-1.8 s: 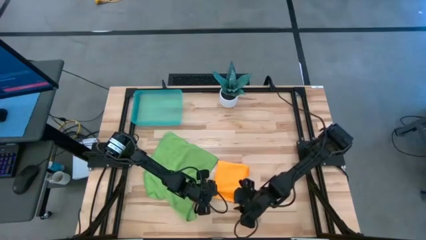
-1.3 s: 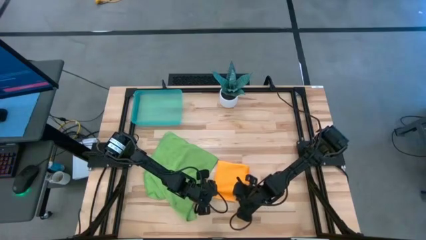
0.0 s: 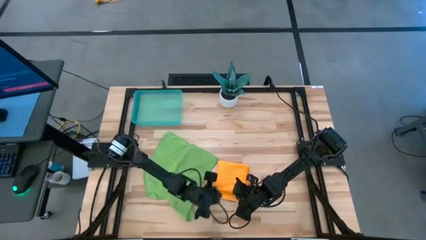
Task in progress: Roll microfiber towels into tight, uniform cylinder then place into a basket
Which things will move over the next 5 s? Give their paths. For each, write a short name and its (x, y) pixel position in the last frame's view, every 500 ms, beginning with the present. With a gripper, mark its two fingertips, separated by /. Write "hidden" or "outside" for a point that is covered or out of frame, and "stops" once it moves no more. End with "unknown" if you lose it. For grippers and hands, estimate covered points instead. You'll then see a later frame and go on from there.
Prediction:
robot's right gripper: (239, 198)/(239, 198) (239, 200)/(240, 198) (241, 200)/(242, 194) (248, 200)/(248, 194) (240, 204)/(239, 198) (240, 202)/(239, 193) (240, 194)/(241, 190) stops

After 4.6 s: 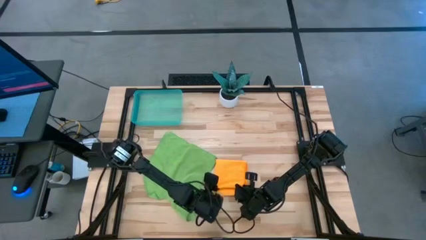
orange microfiber towel: (230, 178) (229, 185) (229, 191) (228, 199) (228, 197) stops
robot's left gripper: (220, 189)/(218, 197) (218, 187)/(217, 194) (216, 193)/(216, 195) (210, 216)/(210, 217) (210, 216)/(210, 216) (211, 213)/(211, 216) (208, 204)/(207, 210) (219, 208)/(218, 213) (219, 205)/(219, 206) (216, 203)/(216, 203) (216, 203)/(216, 204)
robot's right gripper: (240, 193)/(241, 191) (240, 193)/(240, 191) (243, 200)/(244, 199) (242, 219)/(242, 218) (241, 209)/(241, 208) (240, 207)/(240, 206) (240, 204)/(240, 204) (239, 204)/(240, 203) (239, 204)/(240, 204) (239, 206)/(240, 204) (244, 208)/(247, 201)

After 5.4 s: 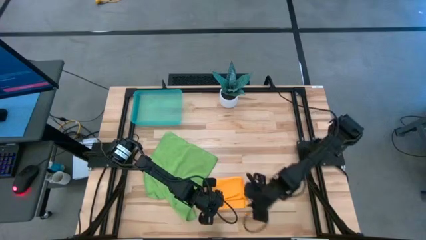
orange microfiber towel: (230, 193) (230, 193) (229, 193) (229, 192) (228, 192) (228, 192) (228, 192) (228, 194) (228, 202) stops
robot's left gripper: (216, 203)/(216, 203) (216, 203)/(216, 203) (216, 203)/(216, 203) (217, 201)/(217, 203) (216, 196)/(215, 204) (218, 205)/(216, 212) (218, 200)/(217, 207) (215, 204)/(215, 205) (212, 218)/(212, 219) (210, 214)/(210, 215) (209, 211)/(209, 215)
robot's right gripper: (248, 207)/(248, 198) (241, 213)/(239, 205) (240, 209)/(239, 201) (240, 204)/(240, 198) (241, 202)/(241, 199) (241, 202)/(241, 200) (241, 202)/(241, 200) (242, 205)/(242, 203) (246, 223)/(246, 220) (242, 216)/(242, 214) (242, 214)/(242, 212)

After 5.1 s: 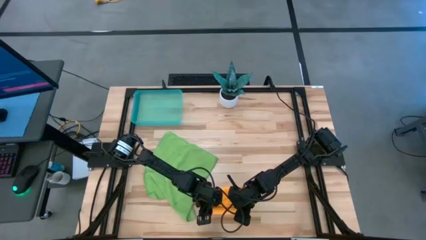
orange microfiber towel: (227, 201) (227, 200) (228, 200) (229, 199) (230, 197) (230, 197) (232, 197) (233, 197) (234, 197) (233, 195) (233, 193)
robot's left gripper: (209, 211)/(209, 216) (207, 208)/(207, 215) (216, 217)/(214, 223) (220, 208)/(219, 213) (219, 200)/(219, 204) (216, 201)/(217, 205) (215, 203)/(216, 207) (216, 203)/(216, 207) (216, 203)/(217, 207) (217, 203)/(217, 207) (220, 203)/(220, 207)
robot's right gripper: (242, 214)/(242, 212) (242, 214)/(243, 212) (242, 214)/(243, 212) (242, 214)/(243, 212) (243, 215)/(243, 213) (243, 217)/(244, 212) (248, 214)/(249, 206) (248, 215)/(248, 205) (240, 218)/(240, 214) (241, 206)/(241, 205) (245, 203)/(245, 202)

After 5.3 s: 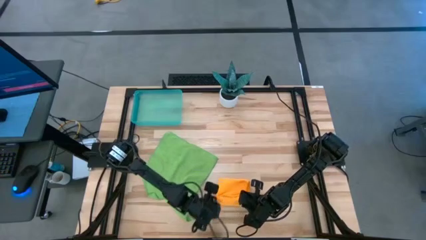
robot's left gripper: (221, 204)/(219, 208) (223, 202)/(221, 209) (222, 191)/(221, 200) (220, 198)/(220, 199) (219, 203)/(219, 204) stops
robot's right gripper: (245, 203)/(245, 202) (245, 203)/(245, 202) (245, 205)/(245, 204) (245, 210)/(245, 209) (247, 215)/(247, 207) (248, 213)/(248, 206) (246, 215)/(246, 206) (245, 214)/(244, 203) (245, 211)/(244, 202) (245, 205)/(245, 204) (245, 211)/(245, 210)

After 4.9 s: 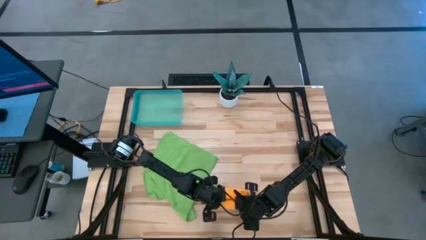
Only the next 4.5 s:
robot's left gripper: (218, 204)/(218, 206) (217, 204)/(217, 206) (218, 204)/(218, 206) (219, 201)/(219, 203) (218, 198)/(218, 200) (215, 192)/(215, 200) (222, 204)/(221, 209) (228, 202)/(228, 202) (225, 198)/(225, 198) (222, 199)/(222, 199)

